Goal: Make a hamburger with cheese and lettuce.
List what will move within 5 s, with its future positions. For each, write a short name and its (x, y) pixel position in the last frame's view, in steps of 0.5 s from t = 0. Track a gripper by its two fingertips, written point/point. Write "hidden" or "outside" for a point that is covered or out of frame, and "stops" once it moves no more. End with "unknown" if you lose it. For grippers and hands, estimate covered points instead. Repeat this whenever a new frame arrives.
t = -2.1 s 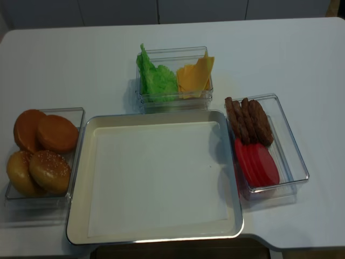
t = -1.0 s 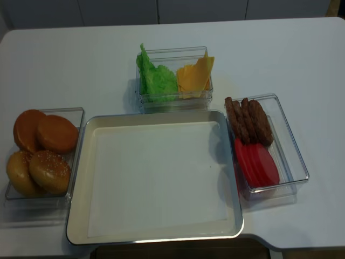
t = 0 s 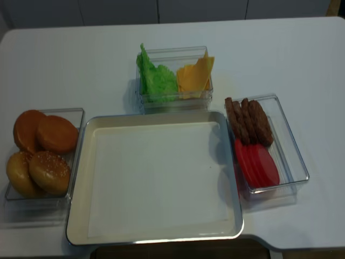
left gripper: outside outside (23, 239)/(22, 249) (41, 218)/(40, 229) (49, 177)/(47, 188) (44, 136)/(42, 147) (31, 120)/(28, 129) (27, 103)/(24, 110) (15, 99)/(12, 106) (23, 104)/(16, 112) (31, 115)/(4, 125)
right gripper: outside outside outside outside outside (303, 125)/(302, 137) (291, 121)/(291, 133) (283, 129)/(283, 140) (276, 130)/(277, 142) stops

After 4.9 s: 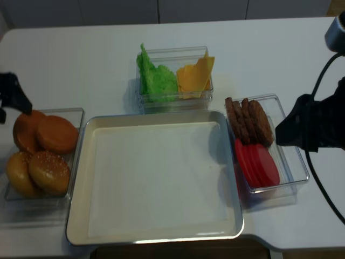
bottom bun half: (31, 132) (31, 132) (31, 132) (31, 132) (32, 132) (32, 132) (31, 131) (30, 127) (26, 119) (15, 105) (31, 85)
left gripper: (30, 112)/(3, 121) (33, 121)/(8, 131) (32, 119)/(12, 129) (32, 118)/(14, 128) (30, 119)/(15, 126) (28, 120)/(17, 125) (27, 120)/(17, 125) (26, 114)/(17, 118) (21, 105)/(12, 109) (9, 92)/(1, 95) (26, 71)/(18, 72)

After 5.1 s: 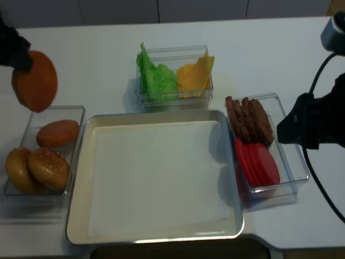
bottom bun half: (34, 81) (89, 94) (132, 106) (153, 112) (155, 122) (156, 132) (155, 135) (156, 138) (157, 141) (157, 145) (161, 156)
left gripper: (30, 68)/(22, 69) (86, 88)/(83, 81) (130, 118)/(129, 105) (151, 131)/(151, 117) (156, 141)/(154, 128) (158, 151)/(156, 137) (158, 154)/(156, 141) (159, 156)/(157, 143) (161, 159)/(158, 145) (164, 165)/(160, 149) (171, 171)/(163, 153)

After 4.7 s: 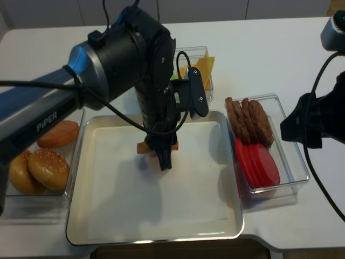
bottom bun half: (157, 146) (163, 162) stops
left gripper: (166, 169)/(161, 151) (175, 172)/(165, 155) (187, 163)/(174, 161) (192, 156)/(180, 156) (188, 153)/(175, 149) (161, 173)/(143, 179) (113, 227)/(94, 244) (73, 258)/(54, 258) outside outside outside
right gripper: (281, 125)/(282, 137) (281, 125)/(282, 137) (282, 126)/(283, 137) (286, 127)/(287, 139) (290, 129)/(292, 141) (293, 130)/(294, 141) (295, 130)/(297, 142) (298, 133)/(300, 145) (310, 139)/(312, 151) (321, 141)/(323, 154) outside

